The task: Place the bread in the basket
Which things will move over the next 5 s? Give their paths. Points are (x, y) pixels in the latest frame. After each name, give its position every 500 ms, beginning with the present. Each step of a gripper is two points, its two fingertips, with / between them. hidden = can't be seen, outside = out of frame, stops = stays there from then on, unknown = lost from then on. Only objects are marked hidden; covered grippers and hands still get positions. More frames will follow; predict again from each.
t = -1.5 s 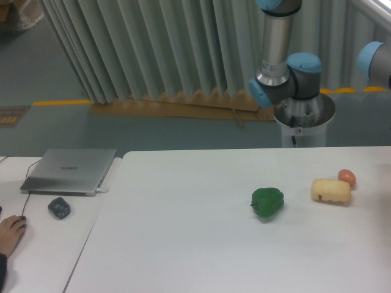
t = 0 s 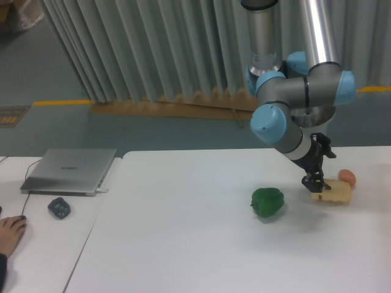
pale yellow bread: (331, 191) (331, 191) (331, 191) (340, 188) (352, 184) (360, 181) hidden hidden hidden hidden hidden
gripper: (328, 187)/(333, 158) (332, 198)/(335, 169) (336, 199)/(337, 171) (338, 199)/(339, 183) (343, 196)/(342, 189) outside outside outside outside outside/(386, 184) outside/(382, 169)

